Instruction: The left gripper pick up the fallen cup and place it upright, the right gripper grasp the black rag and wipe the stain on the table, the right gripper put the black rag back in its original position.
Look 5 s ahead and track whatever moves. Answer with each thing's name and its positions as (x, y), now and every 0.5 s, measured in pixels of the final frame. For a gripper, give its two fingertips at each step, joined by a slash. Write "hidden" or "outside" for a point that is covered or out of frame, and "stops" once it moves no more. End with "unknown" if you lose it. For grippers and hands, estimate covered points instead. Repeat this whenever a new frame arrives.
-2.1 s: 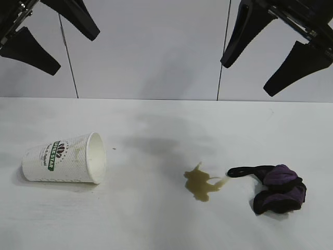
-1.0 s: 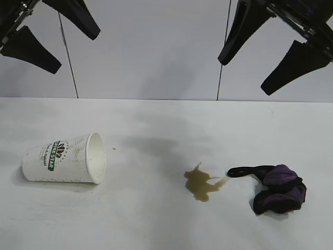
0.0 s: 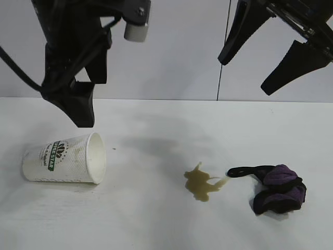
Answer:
white paper cup: (65, 159) (65, 159) (65, 159) (65, 159) (65, 159) (66, 159) (91, 143) (96, 91) (72, 98) (75, 127) (75, 136)
left gripper: (86, 127)/(100, 83) (89, 157)/(102, 114) (83, 166)/(96, 124) (76, 178)/(90, 135) (79, 185)/(91, 144) (83, 182)/(92, 147) (110, 157)/(113, 125) (118, 83)/(111, 62) (88, 84)/(79, 66) (87, 118)/(77, 95) (89, 134)/(80, 103)

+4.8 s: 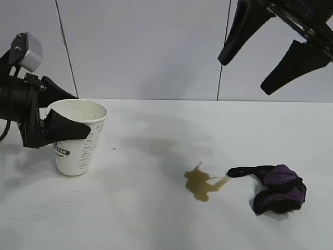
left gripper: (88, 133)/(80, 103) (89, 136)/(79, 104) (78, 141)/(69, 107) (52, 143)/(37, 111) outside outside outside outside outside outside outside
right gripper: (222, 63)/(265, 92) (222, 63)/(264, 91) (222, 63)/(264, 91) (222, 63)/(264, 91) (221, 62)/(264, 91) (221, 62)/(264, 91) (221, 62)/(264, 91) (222, 62)/(265, 92) (221, 62)/(263, 90) (254, 113)/(294, 113) (253, 163)/(291, 158)

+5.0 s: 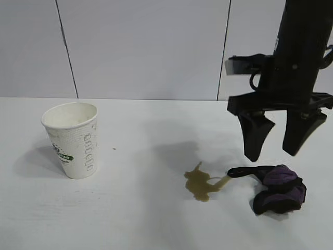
black and purple rag: (276, 188) (276, 187) (272, 164) (210, 149) (177, 167) (199, 176) (221, 175) (175, 186) (189, 188) (226, 166) (210, 190)
right gripper: (252, 160)/(290, 155) (264, 196)/(298, 189) (273, 177)/(290, 174) (215, 163)/(227, 163) (177, 178)/(188, 178) (201, 186)/(213, 183) (222, 185)/(234, 183) (174, 194)/(186, 193) (191, 200)/(203, 197) (229, 176)/(241, 174) (211, 198)/(223, 196)

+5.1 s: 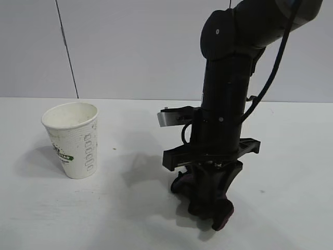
black and purple rag: (203, 198) (270, 164) (256, 189) (270, 170) (272, 187) (199, 167) (209, 164) (208, 182) stops
right gripper: (203, 206)/(215, 204) (276, 175)/(288, 170) (254, 197)/(266, 195) (276, 180)/(287, 175) (273, 195)/(285, 191) (201, 173)/(213, 171) (211, 170)/(222, 167) (201, 162)/(241, 152) outside outside outside

